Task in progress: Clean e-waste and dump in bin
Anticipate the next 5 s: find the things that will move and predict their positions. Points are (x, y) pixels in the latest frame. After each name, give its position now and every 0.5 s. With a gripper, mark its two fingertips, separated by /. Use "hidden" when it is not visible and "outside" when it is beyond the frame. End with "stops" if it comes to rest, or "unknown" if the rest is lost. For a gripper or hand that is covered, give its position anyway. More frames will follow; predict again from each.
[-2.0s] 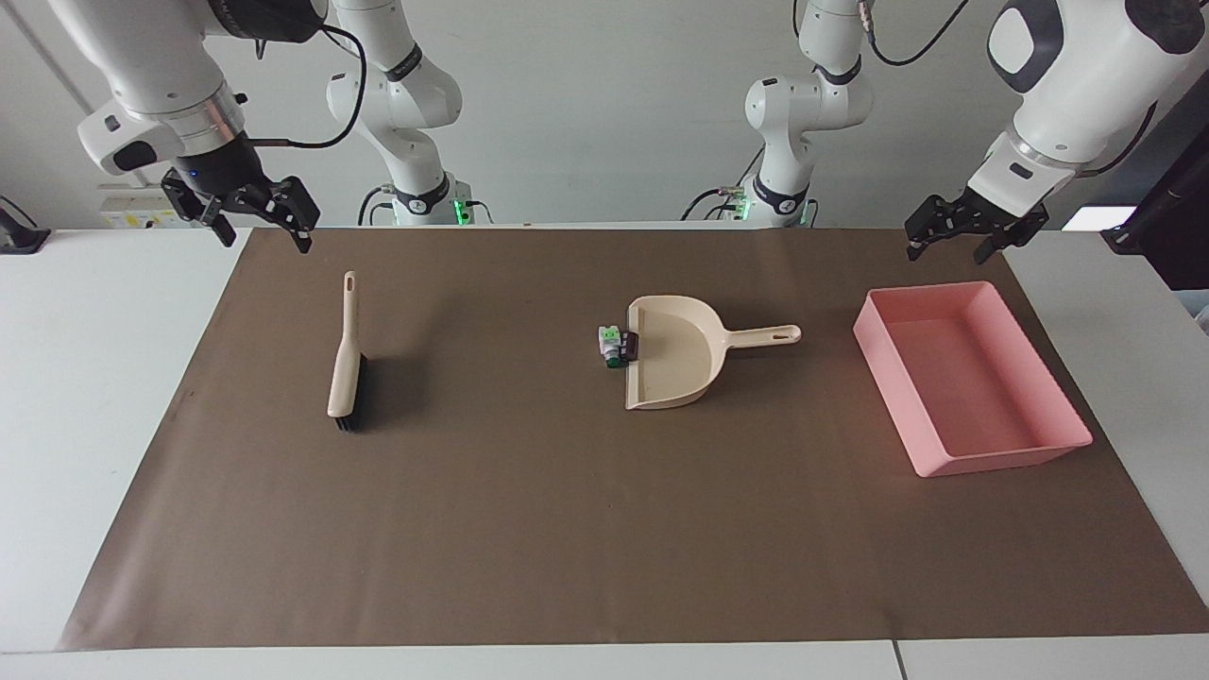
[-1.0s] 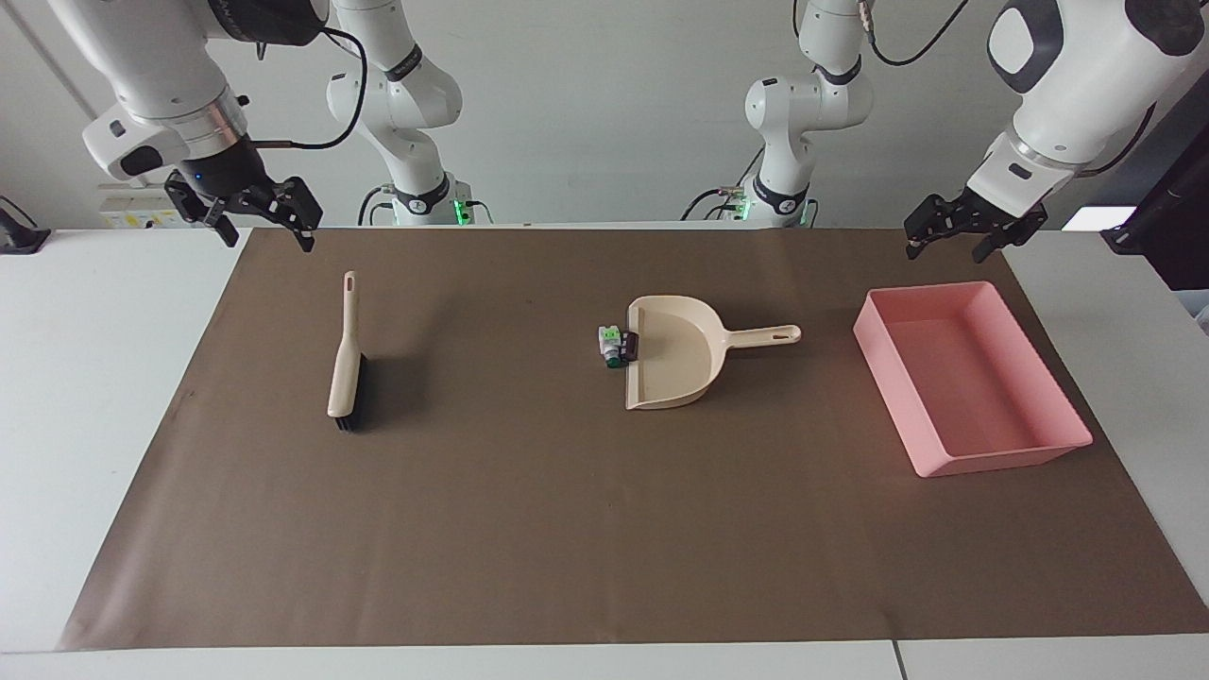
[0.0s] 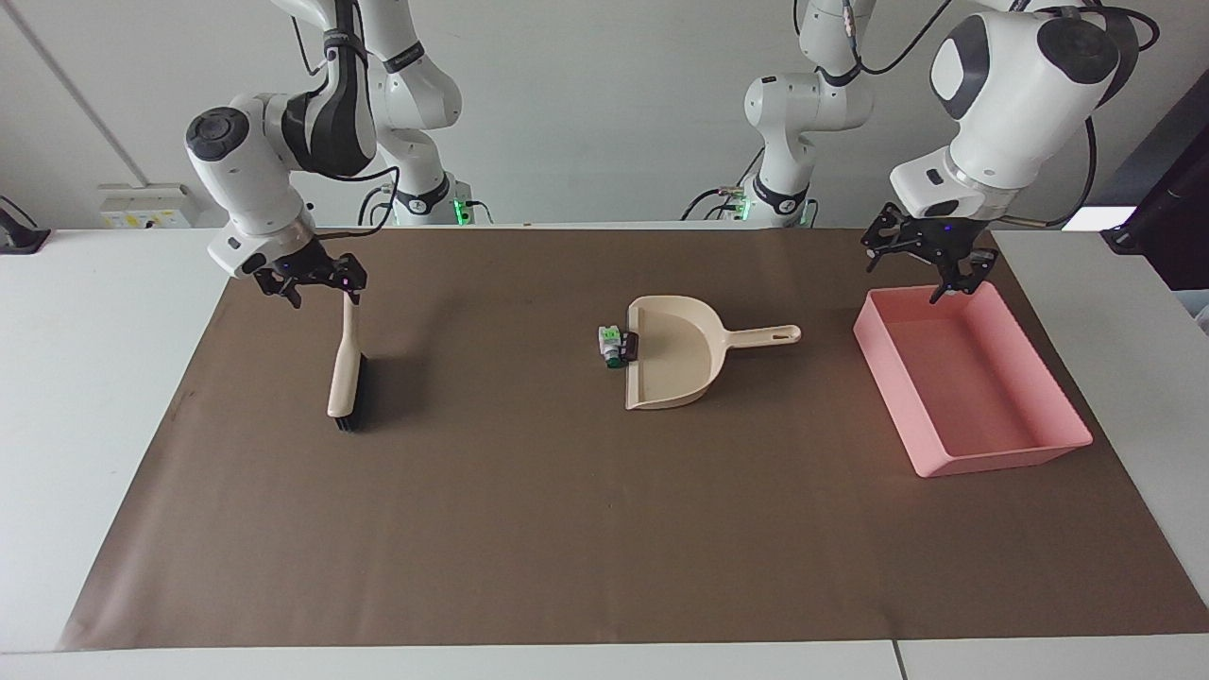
beige hand brush with black bristles: (346, 361) (346, 361) (346, 361) (345, 361) (344, 360) (395, 350) (487, 326) (536, 321) (577, 328) (646, 318) (664, 297)
beige dustpan: (688, 349) (688, 349) (688, 349) (688, 349) (688, 349) (689, 354) (704, 357) (724, 351) (722, 356) stops
green and grey push-button switch: (610, 346) (610, 346) (610, 346) (610, 346) (610, 346) (610, 346) (610, 346) (610, 346) (610, 346) (669, 341) (708, 342)
dark cylindrical capacitor: (631, 346) (631, 346) (631, 346) (631, 346) (631, 346) (627, 353) (629, 359) (629, 359) (629, 359) (677, 382) (708, 399)
robot's left gripper: (878, 267)/(937, 295) (820, 300)/(859, 341) (765, 322)/(788, 360) (754, 320)/(770, 355) (747, 320)/(761, 352) (748, 330)/(755, 346) (762, 330)/(768, 344) (790, 322)/(795, 337) (787, 329)/(793, 345) (771, 327)/(776, 342) (774, 342)/(778, 357)
robot's right gripper: (300, 304)/(354, 301) (312, 310)/(363, 306) (321, 318)/(370, 313) (336, 320)/(365, 318) (347, 320)/(361, 319) (371, 308)/(385, 307) (486, 284)/(500, 283) (536, 283)/(549, 284) (569, 288)/(582, 288) (647, 296)/(659, 294) (669, 262)/(682, 260)

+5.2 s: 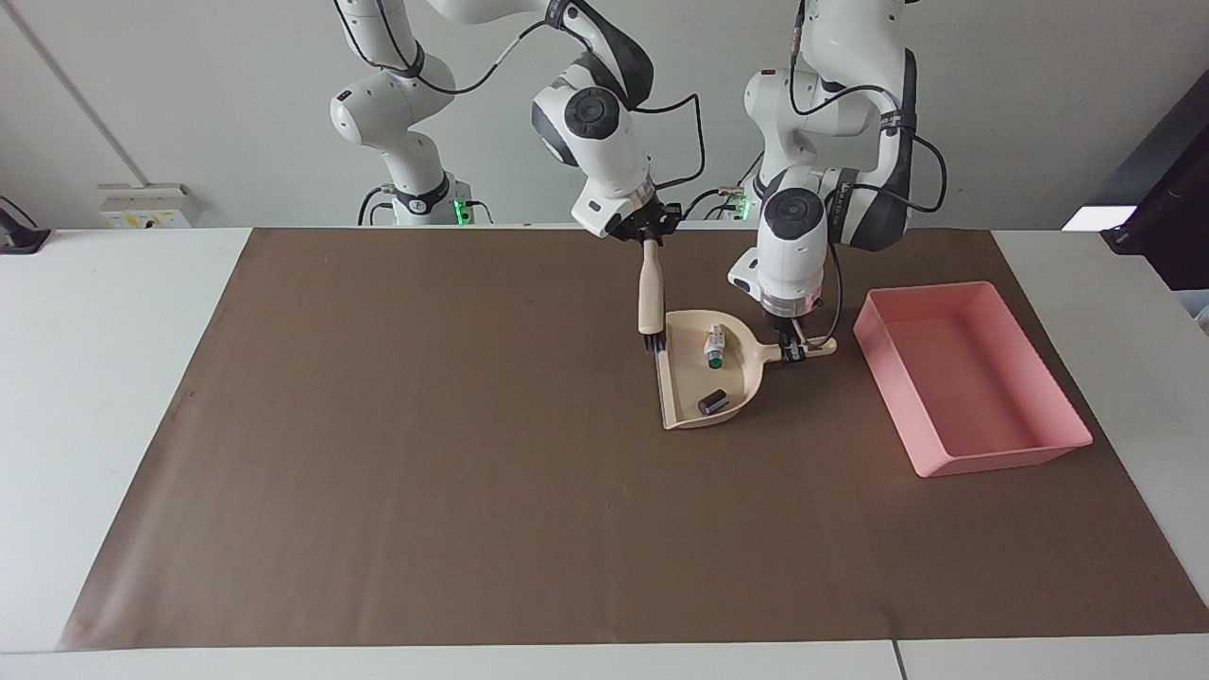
beige hand brush with black bristles: (650, 285) (509, 310) (394, 338) (338, 357) (327, 364) stops
beige dustpan: (722, 365) (727, 359) (797, 339) (891, 323) (970, 321) (1036, 327) (1072, 339) (1094, 347) (1116, 344) (1109, 339) (1064, 333)
green and grey push-button switch: (714, 346) (721, 339) (788, 316) (878, 300) (956, 298) (1021, 300) (1031, 317) (978, 357) (937, 391) stops
dark cylindrical capacitor: (712, 402) (724, 402) (800, 385) (903, 370) (987, 362) (1053, 359) (974, 337) (890, 334) hidden hidden hidden
robot's left gripper: (785, 348)/(789, 362) (790, 343)/(794, 359) (863, 321)/(868, 338) (978, 299)/(987, 316) (1054, 282)/(1066, 298) (1123, 277)/(1138, 292) (1164, 280)/(1179, 296) (1188, 282)/(1204, 300) (1202, 266)/outside (1198, 263)/outside (1156, 263)/(1170, 281)
robot's right gripper: (645, 245)/(659, 243) (515, 258)/(529, 258) (381, 285)/(396, 284) (340, 310)/(354, 310) (324, 319)/(337, 319) (328, 323)/(341, 322) (312, 325)/(357, 321) (305, 334)/(362, 334) (242, 298)/(308, 303) (196, 220)/(265, 230) (202, 230)/(270, 238)

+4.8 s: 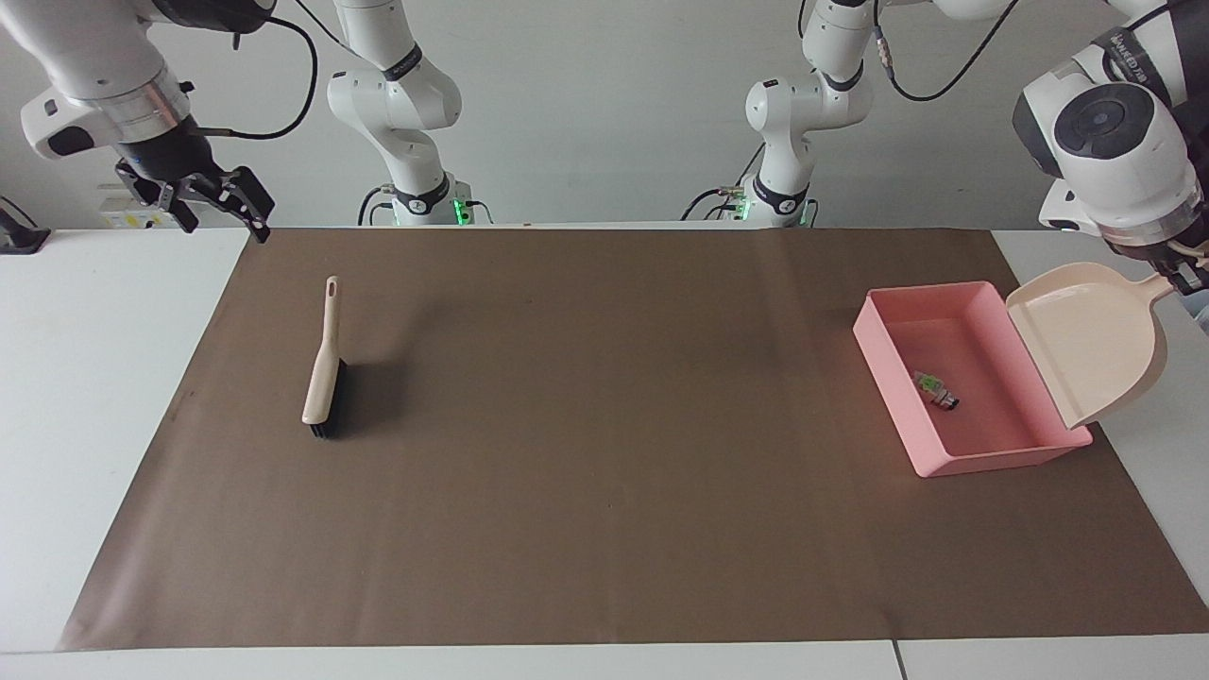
beige dustpan: (1096, 336) (1012, 328) (899, 327) (777, 350) (745, 356) (731, 362) stops
robot's left gripper: (1180, 262)/(1195, 280) (1107, 267)/(1120, 285) (986, 290)/(992, 308) (838, 324)/(840, 341) (809, 337)/(812, 353) (798, 345)/(801, 360) (788, 328)/(800, 355) (834, 308)/(867, 347) (876, 310)/(932, 332) (901, 299)/(962, 304) (925, 259)/(986, 258)
robot's right gripper: (193, 227)/(261, 237) (213, 230)/(281, 238) (212, 228)/(280, 237) (212, 229)/(280, 237) (209, 229)/(277, 238) (210, 229)/(278, 238) (212, 230)/(280, 239) (240, 235)/(308, 243) stops

